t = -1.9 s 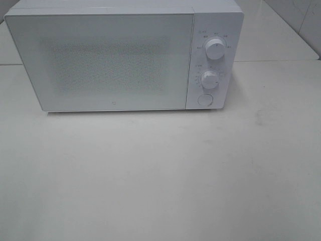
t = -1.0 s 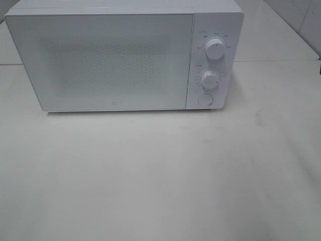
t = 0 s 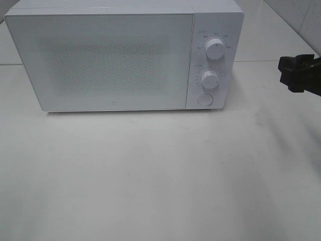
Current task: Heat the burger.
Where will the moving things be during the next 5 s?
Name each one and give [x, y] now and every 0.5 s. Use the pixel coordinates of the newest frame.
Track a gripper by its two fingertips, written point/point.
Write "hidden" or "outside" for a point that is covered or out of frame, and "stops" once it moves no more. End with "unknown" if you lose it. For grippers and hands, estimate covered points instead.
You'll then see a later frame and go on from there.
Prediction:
black robot gripper: [298, 57]/[320, 58] [258, 85]/[308, 85] [228, 105]/[279, 105] [219, 107]/[268, 107] [225, 101]/[250, 113] [232, 109]/[236, 119] [233, 114]/[234, 122] [217, 113]/[218, 119] [211, 107]/[211, 112] [205, 101]/[205, 106] [205, 98]/[205, 102]

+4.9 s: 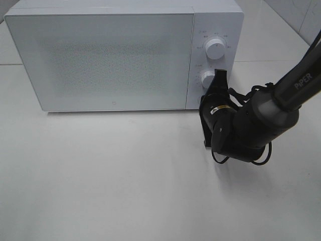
white microwave door: [104, 61] [104, 61] [102, 70] [100, 78] [81, 99] [76, 103] stops
black robot gripper: [205, 98]/[205, 102] [205, 97]/[205, 102] [204, 97]/[204, 101] [203, 96]/[203, 101] [203, 96]/[203, 101] [204, 95]/[204, 100] [205, 97]/[206, 102] [203, 109]/[202, 113] [205, 126]/[202, 130] [210, 144]/[209, 148] [223, 154]/[223, 160]

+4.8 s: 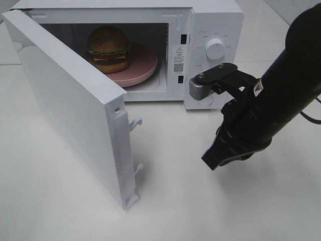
black robot gripper: [221, 156]/[219, 161] [226, 150]/[230, 159] [231, 143]/[241, 158] [212, 132]/[222, 161] [202, 110]/[211, 140] [181, 90]/[188, 118] [157, 81]/[163, 107] [139, 75]/[143, 100] [128, 75]/[130, 98] [122, 75]/[124, 97] [119, 75]/[122, 94]

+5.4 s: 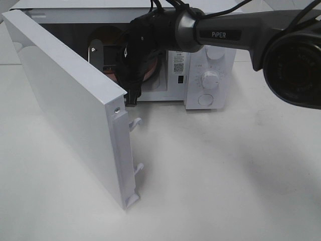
pink plate: [121, 64] [124, 62] [121, 63] [118, 68] [117, 70] [119, 70] [130, 76] [147, 85] [168, 97] [191, 109] [221, 121]
burger: [109, 49] [113, 47] [109, 49] [103, 56] [101, 59] [101, 58] [111, 64] [126, 72] [148, 80] [171, 88] [201, 96]
black robot gripper: [119, 80]/[121, 89] [121, 81]/[122, 87] [121, 83]/[123, 88] [124, 87]/[126, 93] [128, 89]/[130, 95] [132, 91]/[134, 97] [145, 103]/[147, 109] [163, 116]/[166, 122] [186, 131]/[190, 138] [210, 147]/[214, 155] [239, 163]/[243, 173]

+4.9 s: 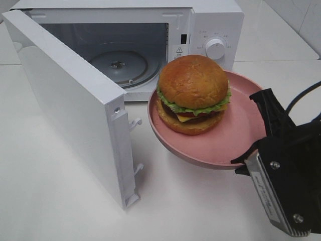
pink plate: [213, 119] [253, 127] [291, 125] [313, 117] hidden hidden [320, 156] hidden hidden [320, 180] [320, 180]
burger: [193, 95] [231, 99] [261, 98] hidden hidden hidden hidden hidden hidden hidden hidden
black robot gripper: [231, 162]/[235, 171] [270, 171]/[274, 182] [296, 173]/[299, 185] outside outside outside [320, 173]/[320, 183] [320, 175]/[320, 185] [316, 178]/[317, 189] [313, 178]/[315, 191] [313, 174]/[307, 195]

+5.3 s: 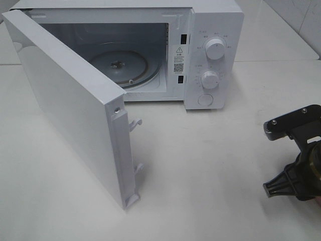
black robot gripper: [313, 170]/[301, 197] [308, 158]/[291, 190] [320, 159]/[308, 188] outside outside outside outside outside outside outside outside

